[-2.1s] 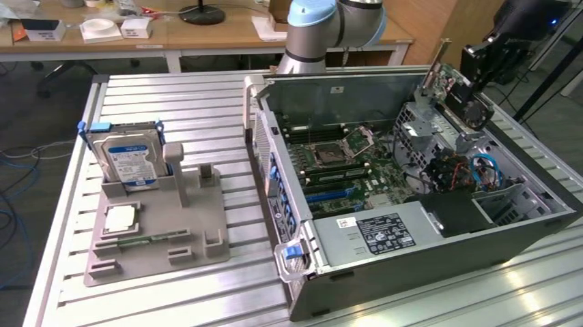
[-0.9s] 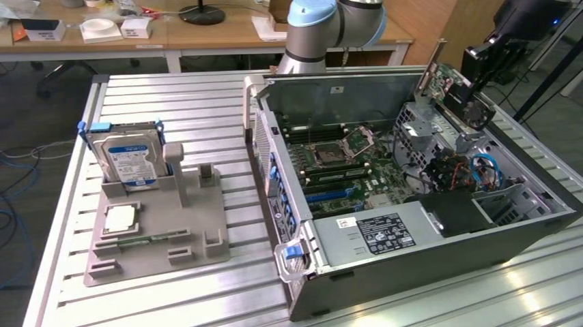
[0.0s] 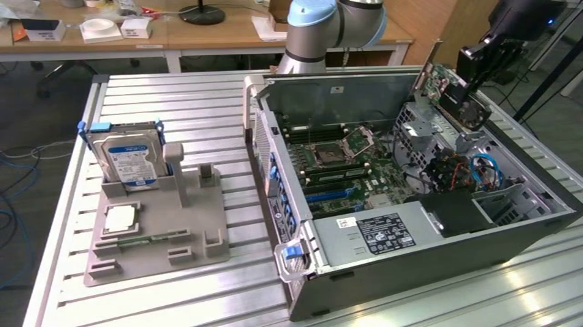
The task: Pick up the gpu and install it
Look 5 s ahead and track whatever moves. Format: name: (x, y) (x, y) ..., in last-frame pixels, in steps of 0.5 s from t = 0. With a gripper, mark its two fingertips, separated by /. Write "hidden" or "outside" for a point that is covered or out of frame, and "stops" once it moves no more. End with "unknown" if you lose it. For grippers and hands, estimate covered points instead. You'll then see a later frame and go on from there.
graphics card: (453, 96) (443, 98) (435, 99) (428, 100) (420, 101) (410, 102) (401, 103) (391, 104) (378, 106) (368, 108) (363, 108)
gripper: (465, 95)/(458, 96) (456, 96)/(449, 97) (448, 97)/(442, 98) (440, 98)/(434, 99) (431, 99)/(424, 101) (422, 101)/(415, 102) (412, 102)/(405, 103) (400, 104)/(392, 105) (388, 105)/(380, 107) (376, 107)/(368, 108) (373, 108)/(365, 109)

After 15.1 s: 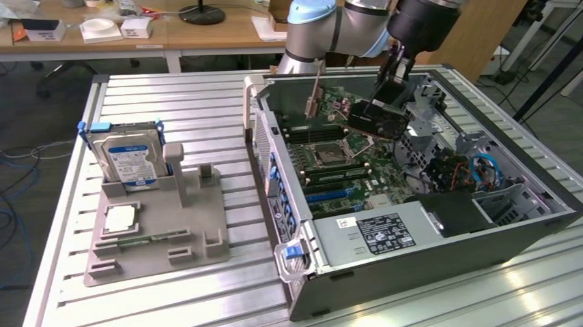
graphics card: (356, 112) (356, 113) (356, 114) (357, 115) (358, 116) (359, 118) (359, 120) (360, 122) stops
gripper: (371, 110)/(370, 116) (372, 111)/(371, 116) (372, 111)/(373, 117) (373, 112)/(374, 117) (374, 112)/(376, 118) (375, 113)/(377, 119) (375, 114)/(378, 120) (375, 115)/(379, 121) stops

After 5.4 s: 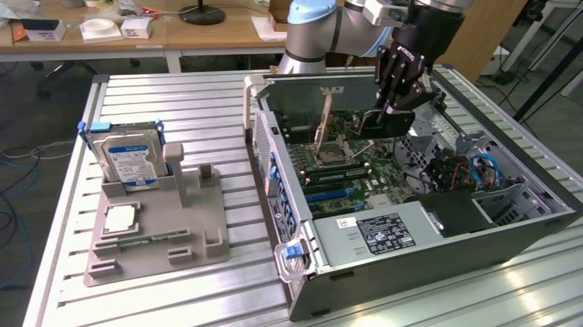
graphics card: (363, 126) (363, 126) (359, 128) (351, 133) (348, 138) (346, 145) (344, 151) (342, 157) (340, 161) (339, 165) (338, 169)
gripper: (377, 117)/(382, 123) (377, 117)/(382, 123) (374, 119)/(378, 125) (365, 124)/(368, 130) (364, 132)/(368, 139) (365, 140)/(369, 147) (363, 145)/(366, 152) (358, 149)/(361, 156) (355, 153)/(359, 160) (354, 157)/(358, 164) (353, 161)/(356, 167)

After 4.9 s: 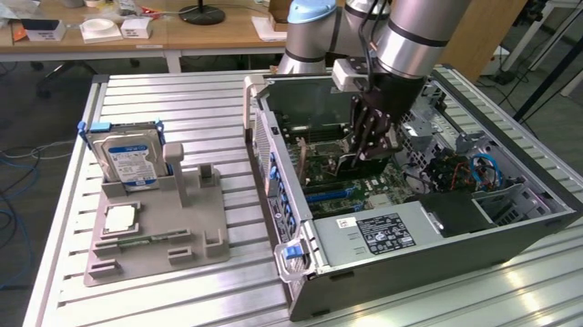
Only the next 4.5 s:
graphics card: (338, 168) (336, 171) (335, 173) (332, 175) (328, 179) (326, 181) (324, 183) (323, 185) stops
gripper: (353, 160)/(357, 167) (351, 163)/(355, 170) (351, 164)/(354, 171) (346, 168)/(349, 175) (341, 172)/(344, 179) (339, 175)/(342, 182) stops

